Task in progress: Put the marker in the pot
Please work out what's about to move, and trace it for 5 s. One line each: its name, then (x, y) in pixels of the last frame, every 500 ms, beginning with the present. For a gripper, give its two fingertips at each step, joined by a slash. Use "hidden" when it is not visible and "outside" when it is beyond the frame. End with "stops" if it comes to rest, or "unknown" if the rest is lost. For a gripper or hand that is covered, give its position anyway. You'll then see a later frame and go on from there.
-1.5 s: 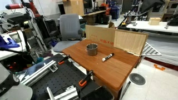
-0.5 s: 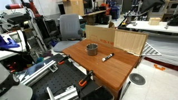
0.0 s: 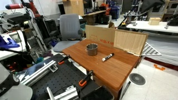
gripper: outside outside outside outside/(72, 2) (93, 13)/(81, 15) (106, 28)/(92, 28) (115, 42)/(101, 41) (121, 51)/(108, 48) (119, 57)/(108, 53) (118, 58)/(108, 54) (115, 59)/(106, 55)

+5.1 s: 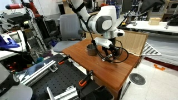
black and white marker: (108, 57) (109, 57) (110, 57) (110, 50) (106, 42) (102, 39) (98, 37) (96, 37) (95, 40) (94, 43) (94, 45)
gripper: (114, 59)/(107, 56) (114, 58)/(111, 57) (114, 58)/(112, 57) (115, 50)/(113, 49) (110, 42)/(108, 42) (107, 36)/(105, 36) (102, 36)/(100, 36) (100, 36)/(98, 36) (99, 39)/(97, 39) (99, 42)/(97, 42) (99, 45)/(97, 45)

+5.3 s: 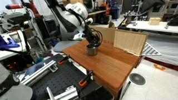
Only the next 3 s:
gripper: (100, 44)/(96, 45) (101, 44)/(94, 44) (100, 42)/(94, 42) (97, 37)/(90, 36) (95, 35)/(88, 34) stops

